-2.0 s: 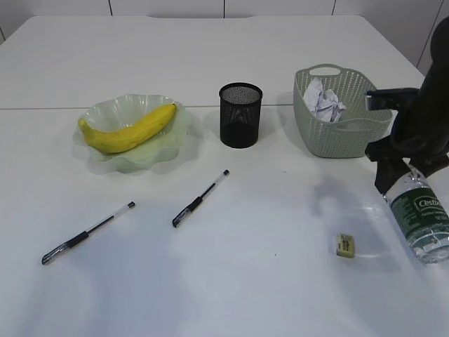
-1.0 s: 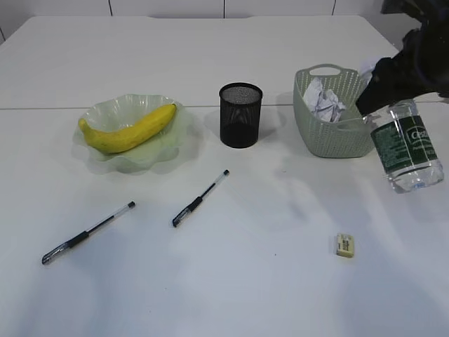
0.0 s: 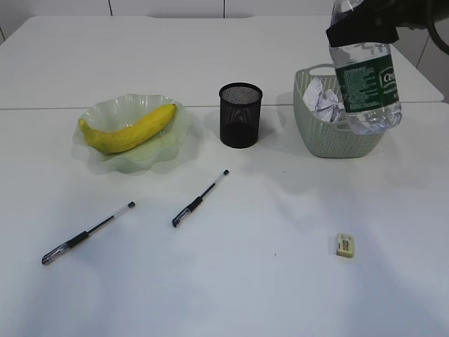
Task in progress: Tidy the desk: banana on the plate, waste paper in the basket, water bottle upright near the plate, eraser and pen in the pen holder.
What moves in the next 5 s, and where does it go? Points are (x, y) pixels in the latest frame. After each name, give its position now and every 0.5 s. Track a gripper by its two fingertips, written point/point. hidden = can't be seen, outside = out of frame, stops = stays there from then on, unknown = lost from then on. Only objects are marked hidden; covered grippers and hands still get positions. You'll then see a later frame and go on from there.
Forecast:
clear water bottle with green label: (364, 66) (339, 49) (309, 41) (265, 42) (224, 42) (194, 43) (166, 44) (129, 51) (97, 58) (93, 58) (92, 58)
robot's left gripper: outside outside outside outside (38, 93)/(54, 113) (77, 79)/(92, 108) (87, 53)/(104, 81) (92, 30)/(108, 54) (91, 23)/(107, 48) (92, 24)/(105, 45) (93, 25)/(104, 42)
robot's right gripper: (331, 35)/(346, 25) outside outside outside outside outside outside outside outside outside outside

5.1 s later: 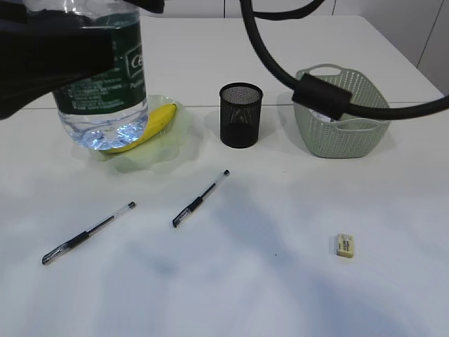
clear water bottle with green label: (92, 58) (92, 61) (91, 65) (80, 62) (57, 57) (39, 56) (23, 56) (10, 56) (6, 57) (4, 63) (1, 63)
robot's left gripper: (93, 25)/(104, 42) (94, 25)/(104, 42) (95, 39)/(107, 58) (81, 34)/(97, 53) (57, 32)/(78, 49) (29, 33)/(53, 47) (14, 35)/(40, 48) (3, 37)/(29, 49) outside/(23, 49) outside/(23, 55) outside

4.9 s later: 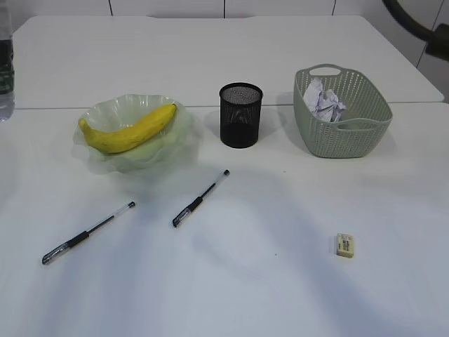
clear water bottle with green label: (1, 60) (0, 80) (0, 119) (8, 111) (20, 118) (38, 136) (68, 164) (71, 158) (76, 158) stops
robot's left gripper: outside/(1, 46) outside outside outside/(20, 107) (21, 125)/(45, 129) (43, 139)/(64, 145) (64, 167)/(83, 174) (68, 161)/(87, 168) (74, 161)/(92, 168) (74, 160)/(94, 168) (72, 162)/(95, 171)
robot's right gripper: outside outside outside outside (212, 20)/outside (212, 27)/(229, 4) (218, 42)/(233, 19) (221, 50)/(236, 27) stops

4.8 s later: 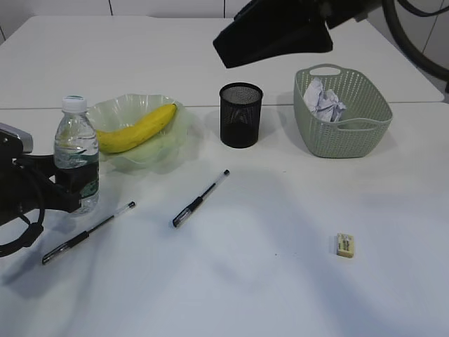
clear water bottle with green label: (76, 159) (76, 160) (70, 167) (64, 174) stops
robot's left gripper: (73, 162)/(94, 170) (70, 164)/(97, 174) (69, 168)/(97, 179) (65, 170)/(97, 181) (54, 179)/(88, 191) (32, 209)/(68, 220) (10, 184)/(49, 192) outside/(33, 185) outside/(27, 152) outside outside
robot's right gripper: (221, 51)/(236, 29) (222, 51)/(237, 29) (221, 52)/(237, 29) (222, 51)/(237, 29) (221, 50)/(237, 28) (221, 50)/(237, 28) (238, 36)/(254, 13) (260, 23)/outside (266, 19)/outside (308, 55)/(332, 33) (351, 68)/(380, 48)

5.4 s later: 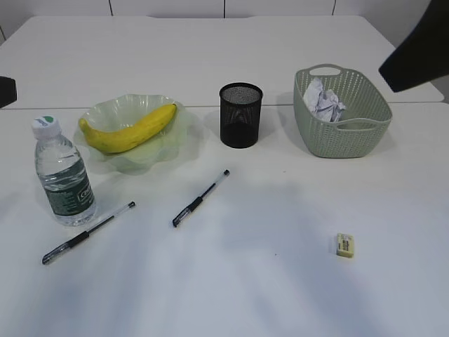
robot's left gripper: outside/(6, 89) outside outside outside outside outside outside outside outside outside outside
robot's right gripper: (394, 77)/(424, 52) (420, 118)/(448, 88) (420, 115)/(448, 86) (420, 115)/(448, 86) (420, 115)/(448, 86) (420, 115)/(448, 86) (420, 115)/(448, 86) (420, 114)/(448, 85) (420, 115)/(448, 86) (420, 118)/(448, 88) (388, 177)/(414, 147)

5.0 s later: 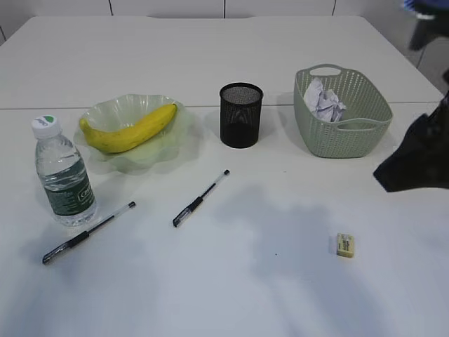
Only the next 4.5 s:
robot's right gripper: (388, 177)/(414, 147) (359, 222)/(373, 189) (363, 255)/(369, 221) (352, 245)/(357, 212) (351, 250)/(357, 220) (346, 247)/(351, 217) (338, 259)/(343, 230) (339, 259)/(344, 232) (341, 256)/(344, 238) (329, 259)/(334, 244)

